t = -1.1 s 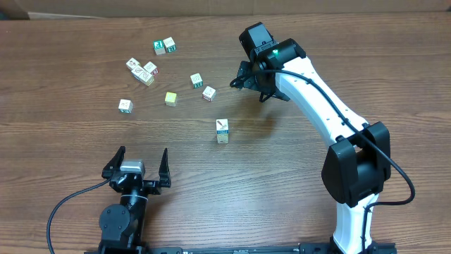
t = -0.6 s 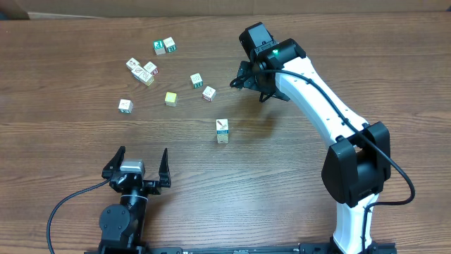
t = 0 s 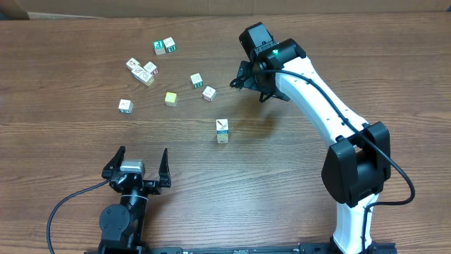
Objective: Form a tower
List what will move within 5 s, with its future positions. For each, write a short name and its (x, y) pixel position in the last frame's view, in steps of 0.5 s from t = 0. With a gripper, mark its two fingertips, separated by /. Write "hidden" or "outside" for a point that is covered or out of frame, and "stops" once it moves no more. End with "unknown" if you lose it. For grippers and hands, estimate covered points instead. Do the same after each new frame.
robot's right gripper: (246, 83)/(279, 91) (246, 83)/(279, 91) (250, 78)/(282, 86) (240, 68)/(274, 69) (250, 56)/(287, 50) (279, 74)/(313, 72) (281, 89)/(314, 86) (291, 109)/(324, 103) (302, 123)/(336, 116) (306, 133)/(341, 124) (308, 139)/(343, 129)

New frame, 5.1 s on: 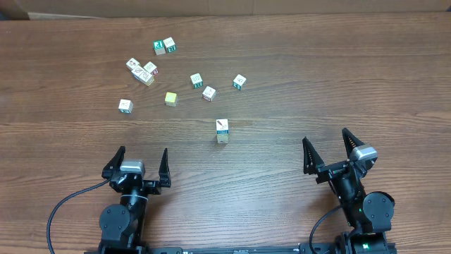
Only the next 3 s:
robot's right gripper: (308, 139)/(343, 129) (307, 148)/(341, 139) stops

